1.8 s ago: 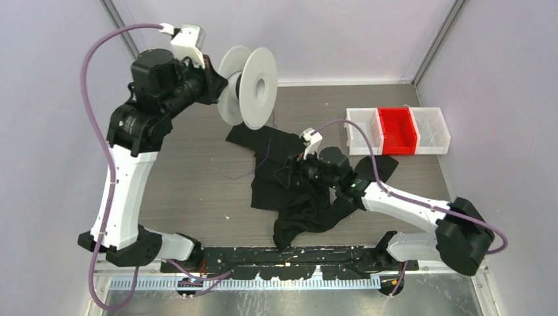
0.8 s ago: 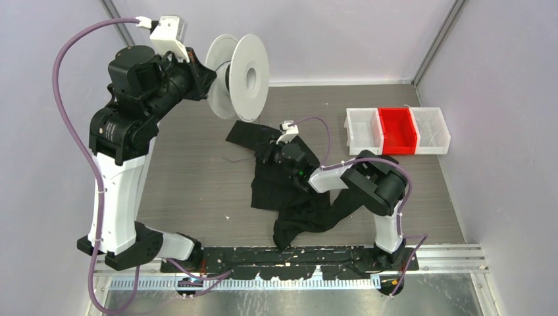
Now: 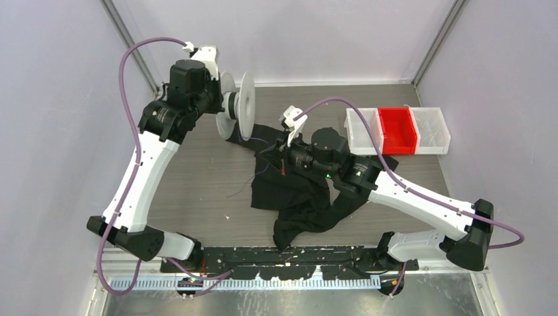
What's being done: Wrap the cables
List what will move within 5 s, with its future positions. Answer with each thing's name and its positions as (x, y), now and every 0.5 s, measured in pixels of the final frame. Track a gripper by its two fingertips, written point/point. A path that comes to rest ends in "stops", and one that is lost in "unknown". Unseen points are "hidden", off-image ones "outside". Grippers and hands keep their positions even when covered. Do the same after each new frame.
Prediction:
white spool: (235, 106) (248, 136) (254, 147) (258, 136) (253, 112) (250, 104) (249, 102) (249, 101) (249, 100) (249, 99) (253, 115)
thin purple cable: (261, 150) (269, 122) (276, 122) (285, 132) (280, 122) (273, 117) (272, 113) (269, 113) (269, 113) (262, 113) (259, 129)
robot's left gripper: (220, 97)/(221, 97) (233, 124)/(235, 125) (238, 137)/(239, 138) (238, 122)/(239, 122) (228, 100)/(229, 101) (225, 96)/(226, 96) (225, 94)/(226, 94) (225, 93)/(227, 93) (226, 93)/(227, 93) (226, 92)/(227, 92) (237, 107)/(238, 107)
robot's right gripper: (261, 153)/(261, 153) (276, 119)/(276, 119) (297, 111)/(297, 111) (292, 142)/(301, 137) (286, 147)/(298, 143) (283, 154)/(292, 153) (267, 158)/(273, 160) (260, 151)/(265, 156) (259, 148)/(262, 152) (256, 156)/(256, 156) (247, 167)/(247, 167)

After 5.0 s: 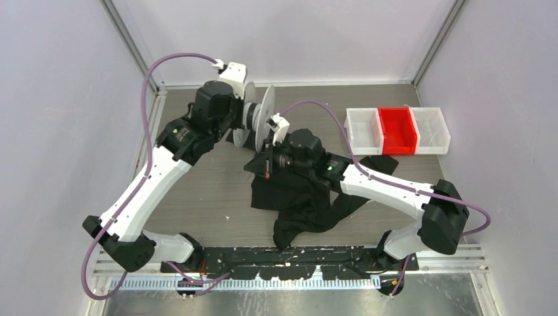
white spool: (254, 116) (245, 113) (244, 112) (251, 125) (259, 155) (259, 173) (260, 172) (261, 167) (261, 163) stops
thin purple cable: (259, 130) (254, 127) (253, 125) (256, 126) (265, 148) (268, 161) (268, 160) (266, 158) (264, 156) (261, 158) (258, 158)
robot's left gripper: (238, 107)/(240, 108) (231, 105)/(232, 106) (229, 105)/(231, 105) (239, 116)/(241, 116) (250, 141)/(251, 142) (251, 157)/(251, 158) (249, 152)/(250, 153) (249, 150)/(250, 151) (247, 149)/(248, 150) (245, 152)/(246, 154) (243, 151)/(244, 152)
robot's right gripper: (247, 166)/(247, 166) (247, 174)/(247, 174) (246, 174)/(246, 174) (256, 134)/(256, 134) (276, 139)/(276, 139) (287, 152)/(287, 152) (288, 150)/(288, 150) (285, 153)/(285, 153) (282, 159)/(282, 159) (279, 160)/(279, 160) (274, 160)/(275, 160)

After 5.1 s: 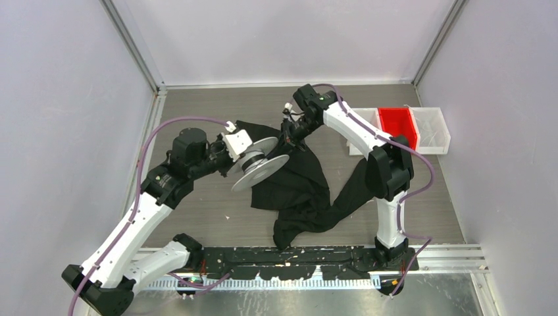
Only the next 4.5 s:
white spool: (256, 163) (256, 157) (248, 153) (224, 142) (209, 138) (214, 141) (219, 141) (228, 141) stops
thin purple cable: (258, 158) (258, 154) (248, 151) (222, 142) (208, 138) (213, 142) (219, 142) (228, 141) stops
robot's left gripper: (243, 151)/(244, 152) (242, 148)/(243, 149) (240, 146)/(241, 148) (206, 132)/(207, 133) (191, 134)/(192, 133) (194, 141)/(195, 140) (193, 155)/(199, 150) (177, 158)/(191, 147) (179, 117)/(201, 114) (226, 145)/(249, 149)
robot's right gripper: (274, 159)/(275, 160) (278, 151)/(285, 156) (298, 142)/(306, 149) (317, 134)/(326, 140) (317, 141)/(326, 147) (316, 143)/(325, 149) (317, 145)/(326, 150) (319, 145)/(328, 150) (337, 124)/(358, 132) (376, 124)/(406, 133)

